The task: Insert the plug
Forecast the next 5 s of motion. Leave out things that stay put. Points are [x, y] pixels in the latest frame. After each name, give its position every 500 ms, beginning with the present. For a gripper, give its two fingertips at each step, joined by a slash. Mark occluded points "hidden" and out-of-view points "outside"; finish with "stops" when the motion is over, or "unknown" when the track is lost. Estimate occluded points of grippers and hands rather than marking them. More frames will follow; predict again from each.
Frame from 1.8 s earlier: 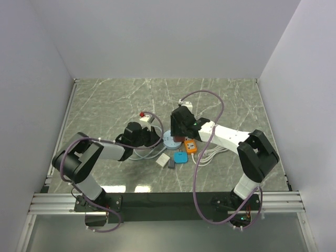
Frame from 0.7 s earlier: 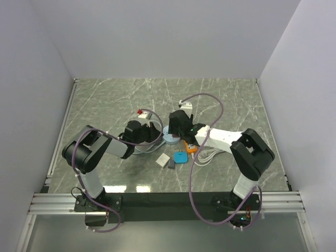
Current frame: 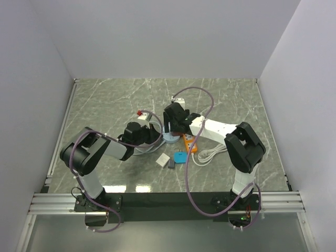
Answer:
dark grey plug: [172, 164] [172, 164] [172, 164] [172, 164] [172, 164] [172, 164] [170, 155] [169, 148] stops
robot's left gripper: [162, 135]/[162, 135] [157, 133]/[165, 135] [147, 133]/[159, 134] [150, 137]/[158, 138] [153, 139]/[163, 141] [154, 139]/[160, 141] [144, 135]/[154, 135] [147, 131]/[158, 133] [157, 140]/[162, 143] [163, 148]/[167, 152] [162, 146]/[166, 149]
robot's right gripper: [168, 129]/[182, 127] [177, 123]/[194, 122] [170, 150]/[187, 148] [166, 160]/[177, 159] [166, 163]/[175, 162] [167, 165]/[173, 164] [168, 158]/[174, 157] [167, 148]/[171, 145] stops

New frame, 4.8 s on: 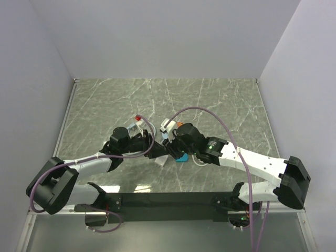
dark grey plug: [169, 148] [168, 150] [168, 152] [168, 151] [169, 151] [170, 151] [171, 150] [171, 148] [168, 146] [166, 143] [165, 126]
robot's left gripper: [164, 148]/[168, 152] [160, 142]/[164, 145] [163, 146]/[167, 149] [166, 148]/[169, 150] [169, 148]/[171, 150] [169, 148]/[172, 151] [171, 148]/[173, 151] [172, 146]/[173, 147] [171, 144]/[171, 144] [162, 139]/[162, 139] [159, 119]/[159, 119]
robot's right gripper: [166, 151]/[169, 147] [166, 155]/[169, 150] [166, 155]/[169, 150] [166, 155]/[169, 150] [168, 154]/[172, 149] [169, 154]/[173, 149] [171, 153]/[174, 148] [172, 149]/[176, 145] [169, 151]/[179, 140] [172, 138]/[187, 128] [173, 131]/[182, 124]

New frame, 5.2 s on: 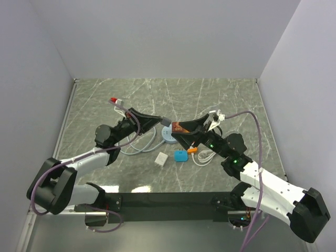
dark grey plug: [166, 122] [170, 125] [173, 128] [174, 129] [175, 129] [175, 129] [175, 129] [176, 128] [176, 115] [172, 107] [176, 117]
robot's left gripper: [161, 118]/[161, 118] [165, 122]/[165, 122] [169, 124]/[169, 125] [170, 125]/[170, 125] [170, 125]/[170, 126] [170, 126]/[170, 126] [170, 127]/[170, 127] [170, 127]/[170, 127] [159, 119]/[161, 131] [141, 117]/[149, 122] [141, 122]/[150, 126]
robot's right gripper: [172, 132]/[179, 123] [170, 131]/[176, 122] [171, 132]/[174, 124] [170, 135]/[173, 129] [175, 135]/[177, 130] [175, 134]/[177, 130] [175, 134]/[177, 128] [176, 132]/[177, 128] [180, 116]/[183, 113] [169, 105]/[174, 103] [175, 116]/[180, 114]

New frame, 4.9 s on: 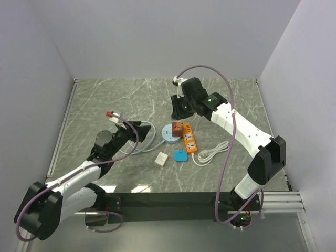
dark grey plug: [174, 116] [188, 125] [191, 135] [190, 141] [191, 143] stops
robot's right gripper: [173, 116]/[178, 115] [191, 127]/[196, 125] [190, 138]/[194, 136] [188, 142]/[192, 140] [189, 142]/[193, 140] [188, 144]/[193, 143] [189, 145]/[193, 143] [188, 144]/[193, 142] [186, 145]/[191, 143] [186, 144]/[191, 143] [181, 141]/[197, 137]

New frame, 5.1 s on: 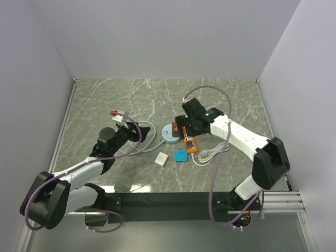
white plug: [161, 160] [161, 160] [161, 160] [161, 160] [162, 157] [164, 154] [165, 148] [167, 147] [167, 146] [169, 146] [170, 144]
robot's left gripper: [138, 123]/[149, 127] [136, 122]/[148, 126] [136, 123]/[148, 126] [136, 123]/[148, 126] [136, 123]/[148, 126] [137, 123]/[148, 127] [145, 128]/[154, 133] [154, 133]/[159, 139] [162, 139]/[166, 143] [166, 141]/[168, 144] [169, 142]/[169, 142]
robot's right gripper: [181, 137]/[197, 133] [162, 154]/[174, 143] [154, 158]/[164, 146] [157, 161]/[165, 151] [157, 163]/[165, 154] [158, 164]/[165, 155] [162, 149]/[170, 140] [163, 147]/[171, 137] [162, 148]/[170, 138] [166, 147]/[174, 137] [167, 147]/[176, 137]

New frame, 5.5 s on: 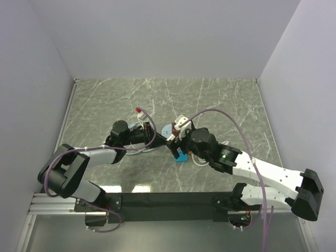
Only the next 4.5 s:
white plug: [171, 142] [167, 140] [167, 147] [167, 150] [168, 152] [168, 152] [168, 152] [173, 141] [181, 125] [179, 129]
robot's left gripper: [168, 141]/[168, 142] [163, 139]/[163, 140] [163, 146]/[163, 148] [164, 147]/[164, 150] [165, 149]/[164, 151] [165, 149]/[165, 152] [165, 147]/[165, 152] [161, 135]/[164, 146] [153, 133]/[158, 135] [150, 139]/[155, 140]
robot's right gripper: [167, 145]/[179, 132] [172, 145]/[185, 131] [171, 145]/[179, 133] [169, 151]/[171, 142] [169, 150]/[170, 144] [169, 151]/[170, 146] [169, 150]/[170, 146] [174, 140]/[177, 137] [183, 123]/[187, 121] [177, 126]/[181, 124]

